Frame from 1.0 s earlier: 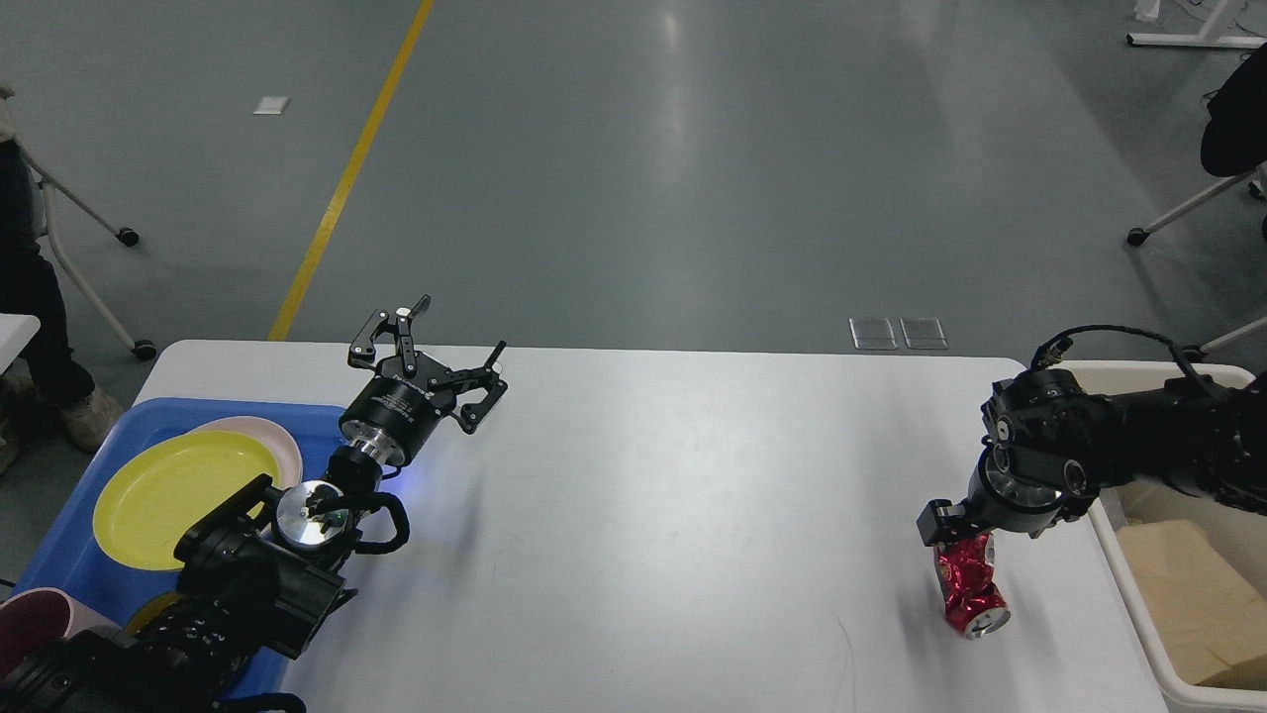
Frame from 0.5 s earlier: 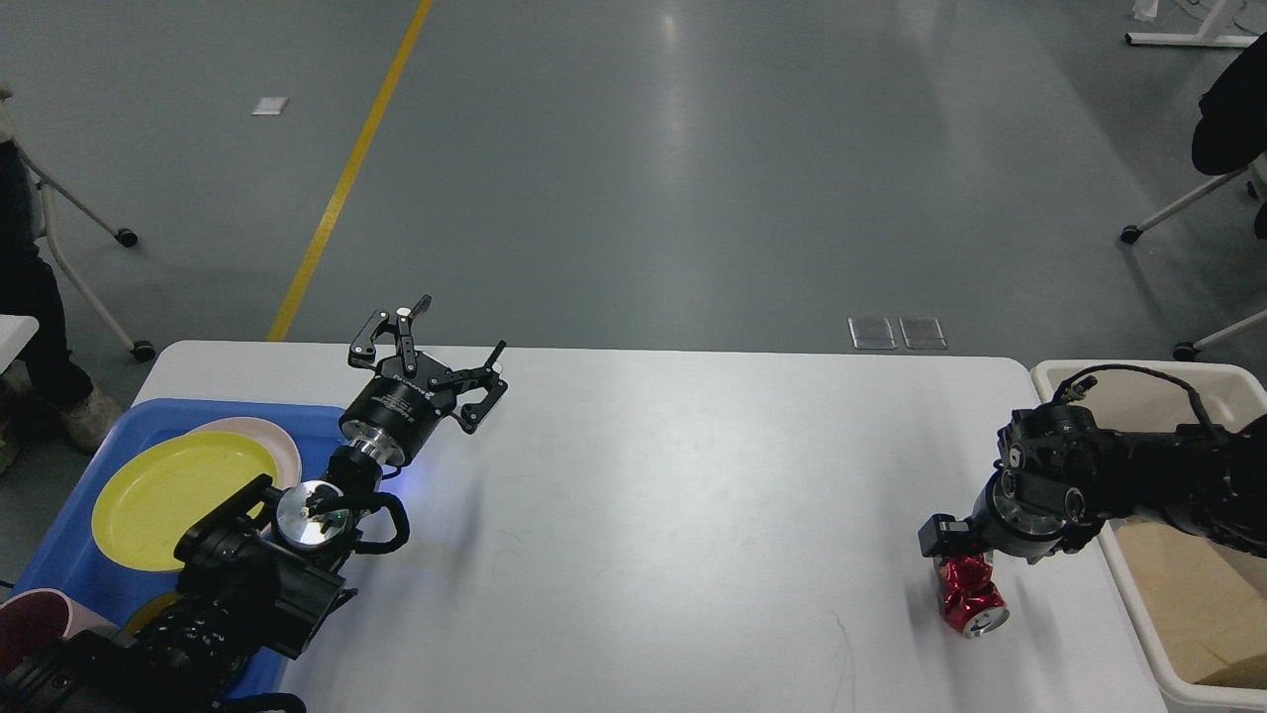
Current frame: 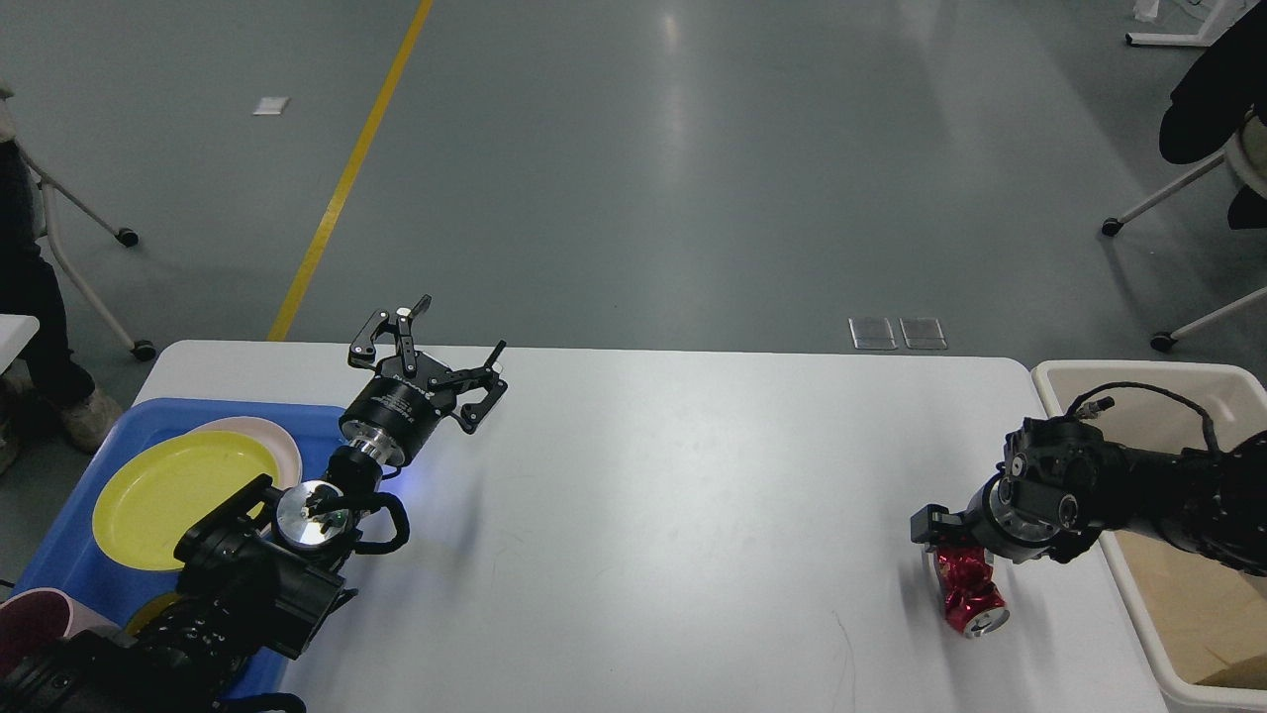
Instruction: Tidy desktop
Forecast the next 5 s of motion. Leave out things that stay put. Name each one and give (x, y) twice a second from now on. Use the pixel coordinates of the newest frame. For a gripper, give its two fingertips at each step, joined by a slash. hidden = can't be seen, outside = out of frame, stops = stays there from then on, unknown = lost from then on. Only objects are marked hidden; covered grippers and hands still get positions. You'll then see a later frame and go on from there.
crushed red can: (970, 586) (980, 592) (991, 597) (1063, 464) (1118, 322) (1186, 280) hidden hidden hidden (1236, 588) (1189, 654)
robot's right gripper: (940, 548)/(1008, 556) (975, 568)/(975, 568) (981, 579)/(981, 579) (1050, 437)/(1050, 437) (1098, 295)/(1098, 295) (1178, 245)/(1178, 245) outside outside outside outside outside

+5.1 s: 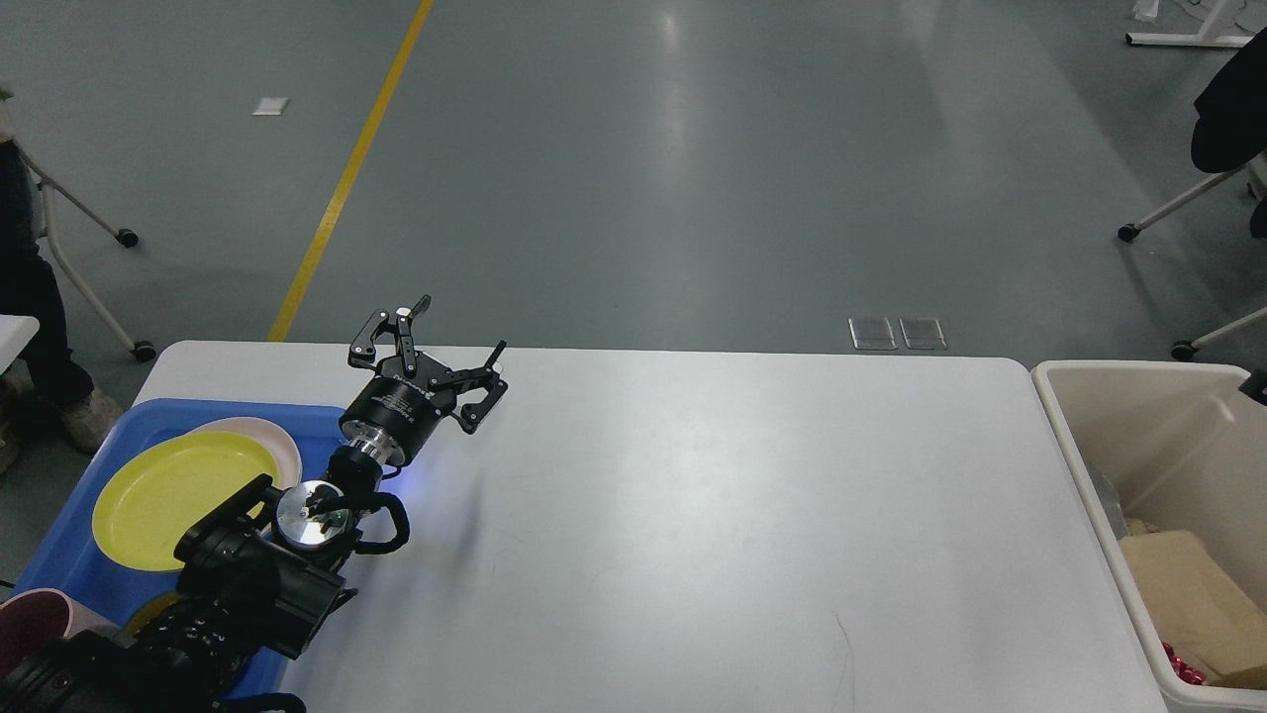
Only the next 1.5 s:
robot's right gripper: outside (951, 343)/(990, 403) (780, 270)/(764, 343) (823, 248)/(770, 308)

